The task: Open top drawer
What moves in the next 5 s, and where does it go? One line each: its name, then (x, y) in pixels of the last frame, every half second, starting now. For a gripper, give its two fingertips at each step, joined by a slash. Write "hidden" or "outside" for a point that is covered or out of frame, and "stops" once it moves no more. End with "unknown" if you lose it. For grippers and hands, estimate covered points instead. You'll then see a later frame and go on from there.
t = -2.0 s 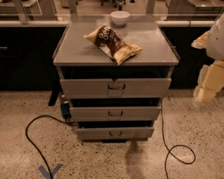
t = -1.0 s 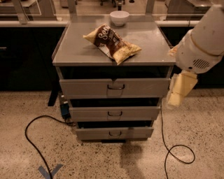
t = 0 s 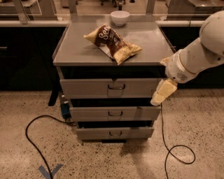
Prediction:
robot gripper: (160, 62)/(153, 104) (151, 66)/(147, 104) (146, 69)/(145, 106) (137, 72)/(137, 109) (125, 77)/(126, 113) (123, 80)/(122, 113) (126, 76)/(122, 108) (126, 74)/(122, 105) (124, 77)/(121, 108) stops

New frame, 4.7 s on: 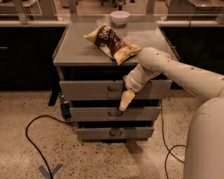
gray drawer with black handle: (115, 83) (115, 83) (116, 85) (116, 88) (116, 88) (116, 90) (116, 92) (116, 94) (117, 97) (117, 99) (117, 99)
robot gripper: (123, 78)/(121, 110) (123, 78)/(121, 110) (123, 81)/(121, 111) (124, 84)/(122, 113) (124, 86)/(121, 116) (124, 89)/(123, 120) (125, 92)/(125, 123) (127, 95)/(127, 128) (130, 99)/(129, 136) (131, 103)/(129, 141) (129, 103)/(126, 138)

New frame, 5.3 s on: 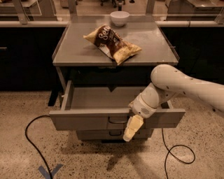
gray drawer with black handle: (117, 100) (117, 102) (117, 107) (117, 109) (118, 111) (118, 113) (118, 114) (118, 117) (118, 120) (118, 122) (118, 123)
robot gripper: (128, 106)/(126, 140) (129, 108)/(127, 142) (129, 113)/(127, 148) (130, 118)/(129, 154) (131, 123)/(132, 160) (131, 127)/(133, 166) (131, 130)/(134, 170) (131, 134)/(134, 173) (133, 138)/(136, 178) (134, 144)/(138, 178) (135, 146)/(140, 178)

